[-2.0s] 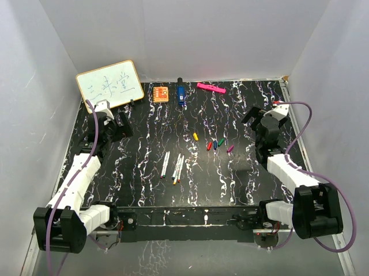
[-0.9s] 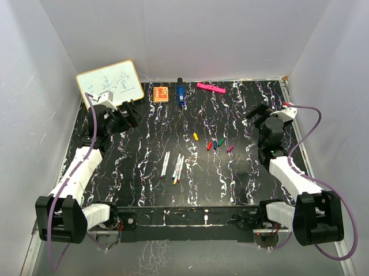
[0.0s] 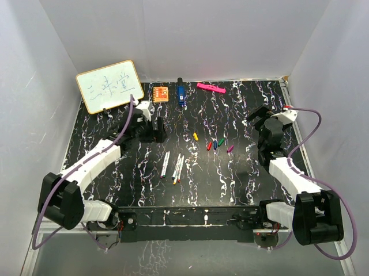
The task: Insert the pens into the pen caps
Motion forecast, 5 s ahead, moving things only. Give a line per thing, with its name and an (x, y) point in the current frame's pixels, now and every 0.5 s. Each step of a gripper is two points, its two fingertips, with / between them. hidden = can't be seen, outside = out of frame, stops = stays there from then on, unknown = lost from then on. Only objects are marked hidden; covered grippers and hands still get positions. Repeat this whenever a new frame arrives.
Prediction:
robot's left gripper: (148, 135)/(167, 135) (149, 157)/(166, 158) (152, 159)/(163, 160) (154, 163)/(164, 164) (155, 166)/(164, 167) (156, 166)/(163, 168) (157, 167)/(163, 169) stops
robot's right gripper: (255, 109)/(271, 119) (251, 109)/(268, 119) (249, 110)/(265, 119) (249, 110)/(265, 119) (248, 110)/(265, 119) (249, 109)/(265, 119) (249, 109)/(266, 118) (250, 109)/(265, 118) (250, 109)/(265, 118) (250, 112)/(264, 120) (246, 119)/(254, 124)

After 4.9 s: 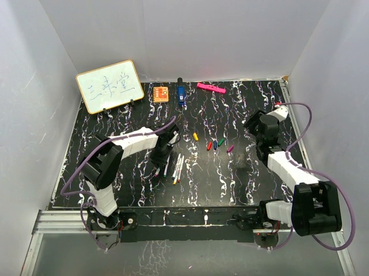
white pen with purple end: (161, 164) (159, 158) (158, 150) (160, 145) (162, 142) (163, 141) (164, 141) (168, 143) (175, 144) (187, 143) (192, 144)
purple pen cap: (230, 149) (230, 149) (230, 149) hidden hidden hidden hidden hidden hidden (205, 117) (203, 118)
robot's left gripper: (158, 168)/(160, 168) (158, 165)/(159, 165) (156, 152)/(158, 153) (158, 148)/(160, 149) (161, 147)/(163, 147) (162, 146)/(164, 147) (162, 146)/(164, 146) (164, 147)/(166, 148) (174, 151)/(176, 151) (190, 147)/(191, 147) (196, 150)/(197, 151)
robot's right gripper: (248, 118)/(257, 122) (233, 133)/(242, 137) (232, 139)/(239, 142) (230, 146)/(237, 148) (229, 147)/(237, 150) (229, 147)/(235, 150) (230, 148)/(232, 148) (227, 146)/(229, 146) (216, 121)/(217, 122) (206, 116)/(207, 116) (201, 117)/(202, 116)

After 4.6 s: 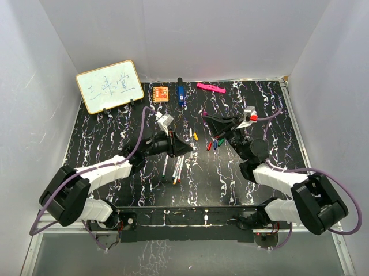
purple pen cap: (205, 117) (202, 119) (200, 120) (198, 122) (198, 122) (198, 122) (198, 123) (198, 124) (197, 125) stops
robot's left gripper: (192, 148)/(193, 148) (197, 153)/(198, 153) (196, 152)/(197, 153) (199, 150)/(199, 151) (199, 150)/(200, 151) (199, 149)/(200, 150) (199, 149)/(200, 150) (199, 149)/(200, 150) (199, 148)/(200, 149) (199, 145)/(200, 146) (198, 143)/(199, 144)
robot's right gripper: (205, 115)/(206, 114) (200, 117)/(201, 116) (200, 119)/(201, 118) (198, 121)/(199, 120) (198, 121)/(199, 120) (198, 121)/(199, 121) (198, 122)/(199, 121) (198, 123)/(198, 122) stops

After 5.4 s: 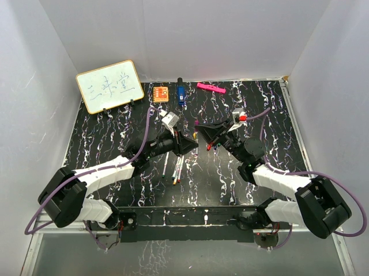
white pen with purple end: (197, 140) (194, 137) (190, 132) (184, 135) (171, 131) (161, 132) (161, 132) (161, 132) hidden hidden hidden
purple pen cap: (196, 125) (194, 124) (189, 117) (183, 121) (171, 117) (162, 121) (163, 121) (163, 121) hidden hidden (163, 121)
robot's left gripper: (197, 141)/(198, 142) (193, 138)/(194, 139) (190, 133)/(192, 134) (183, 135)/(184, 136) (166, 127)/(168, 127) (160, 134)/(162, 134) (159, 132)/(165, 131) (155, 129)/(163, 128) (162, 148)/(170, 150) (161, 157)/(169, 159) (160, 164)/(167, 166)
robot's right gripper: (196, 126)/(197, 125) (194, 126)/(194, 125) (189, 117)/(190, 116) (182, 112)/(199, 106) (198, 99)/(217, 98) (208, 102)/(228, 105) (206, 105)/(227, 107) (208, 105)/(228, 109) (219, 110)/(226, 112) (223, 116)/(228, 118) (224, 117)/(229, 119)

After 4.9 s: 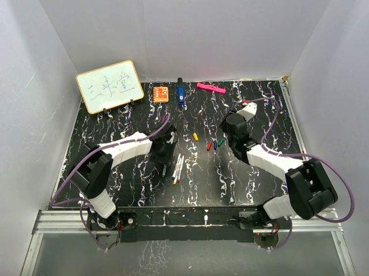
white pen with green end: (166, 164) (166, 164) (165, 164) (165, 163) (168, 158) (171, 152) (173, 146) (173, 144) (172, 142) (171, 141) (175, 143)
robot's left gripper: (160, 163)/(168, 165) (160, 165)/(168, 168) (164, 165)/(166, 166) (164, 165)/(166, 166) (166, 165)/(168, 165) (169, 154)/(171, 155) (172, 148)/(174, 149) (172, 146)/(174, 147) (171, 145)/(173, 145) (170, 143)/(172, 144) (173, 144)/(174, 145)
robot's right gripper: (224, 117)/(229, 119) (224, 118)/(229, 120) (223, 120)/(228, 122) (224, 124)/(228, 126) (227, 134)/(230, 135) (221, 137)/(228, 140) (219, 138)/(225, 140) (219, 139)/(224, 141) (219, 142)/(224, 143) (220, 141)/(221, 141) (219, 132)/(220, 132)

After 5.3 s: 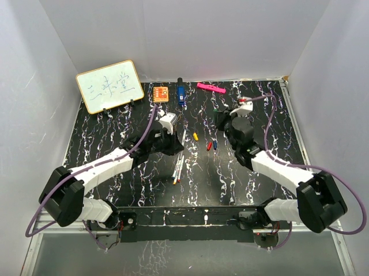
white pen with green end: (182, 145) (195, 143) (199, 142) (201, 143) (200, 142) (200, 142) (200, 141) (199, 140) (198, 138) (193, 136) (187, 128)
green pen cap: (216, 114) (204, 114) (202, 116) (201, 118) (201, 120) (200, 122) (199, 124) (198, 125) (195, 123) (190, 122) (185, 113)
robot's left gripper: (183, 147)/(184, 148) (197, 145)/(198, 145) (200, 145)/(201, 146) (202, 146)/(203, 146) (201, 145)/(202, 146) (201, 146)/(202, 146) (201, 144)/(202, 145) (201, 141)/(202, 142) (198, 138)/(199, 139) (193, 137)/(194, 137) (186, 126)/(188, 127)
robot's right gripper: (215, 112)/(216, 112) (205, 112)/(206, 112) (202, 114)/(203, 114) (202, 115)/(202, 114) (201, 118)/(202, 118) (200, 119)/(201, 119) (199, 121)/(200, 121) (198, 123)/(199, 123) (195, 122)/(195, 121) (191, 124)/(192, 123) (184, 125)/(190, 121)

